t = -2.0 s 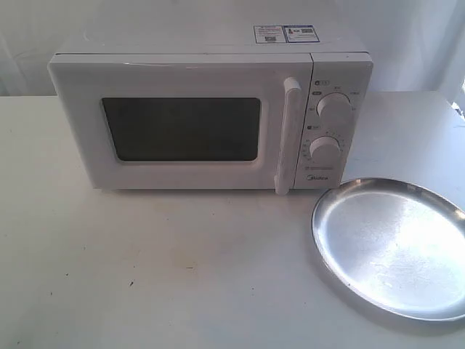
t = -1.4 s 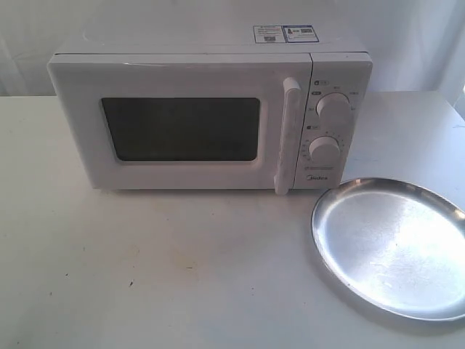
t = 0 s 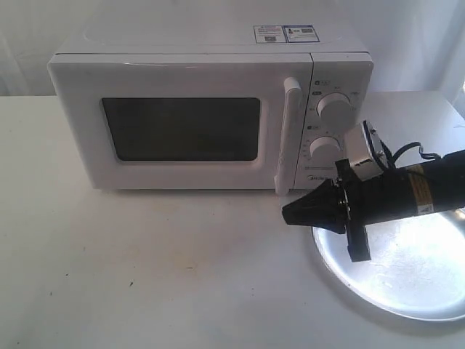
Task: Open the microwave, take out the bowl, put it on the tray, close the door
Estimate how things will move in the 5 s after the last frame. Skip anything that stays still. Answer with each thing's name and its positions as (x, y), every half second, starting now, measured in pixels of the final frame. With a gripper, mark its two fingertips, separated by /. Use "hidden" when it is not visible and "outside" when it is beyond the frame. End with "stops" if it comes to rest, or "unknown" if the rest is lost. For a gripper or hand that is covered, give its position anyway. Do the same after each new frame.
white microwave door: (182, 124) (182, 124) (182, 124) (182, 124) (182, 124) (179, 124) (179, 134) (179, 140) (179, 140) (178, 144) (180, 139)
robot's right gripper: (284, 215)/(284, 215) (287, 168)/(287, 168) (290, 145)/(290, 145) (294, 150)/(294, 150) (282, 158)/(299, 136) (256, 170)/(271, 144) (259, 175)/(272, 147) (251, 192)/(253, 183) (255, 179)/(262, 162) (287, 216)/(289, 199) (325, 188)/(325, 187)

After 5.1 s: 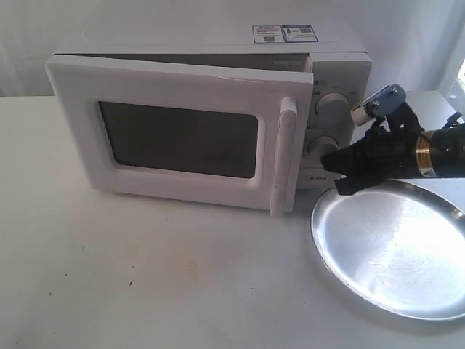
white microwave door: (181, 135) (178, 140) (173, 152) (139, 171) (69, 203) (51, 207) stops
cream ceramic bowl: hidden hidden hidden hidden (186, 127) (186, 127) (186, 127) (193, 117) (188, 150) (243, 184) (351, 190)
robot's right gripper: (323, 158)/(323, 158) (295, 133)/(295, 133) (286, 185)/(286, 185) (269, 191)/(269, 190) (220, 196)/(220, 196) (198, 96)/(198, 96) (165, 117)/(182, 93) (161, 134)/(167, 125) (142, 155)/(144, 151) (191, 204)/(192, 198) (332, 236)/(335, 231)

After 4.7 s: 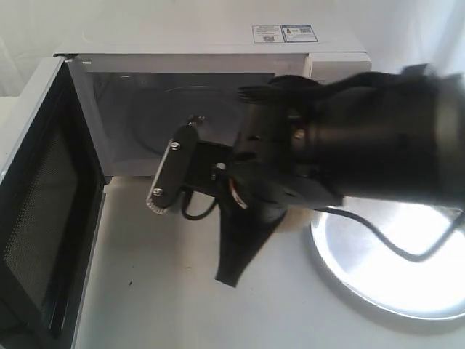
white microwave door: (49, 207) (49, 207) (49, 207) (49, 207) (49, 207) (49, 207) (158, 171) (180, 124) stops
cream ceramic bowl: (278, 194) (388, 188) (382, 207) (378, 222) hidden hidden hidden (378, 222) stops
robot's right gripper: (238, 215)/(240, 209) (334, 208)/(337, 203) (336, 217)/(340, 210) (310, 202)/(323, 184) (60, 84)/(60, 84) outside outside (253, 29)/(253, 29) (272, 32)/(272, 32) (308, 104)/(308, 104) (393, 211)/(393, 211)

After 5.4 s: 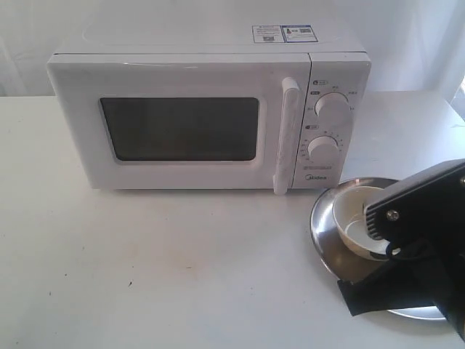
robot's right gripper: (396, 212)/(396, 212) (421, 215)/(421, 215) outside outside outside outside outside stops

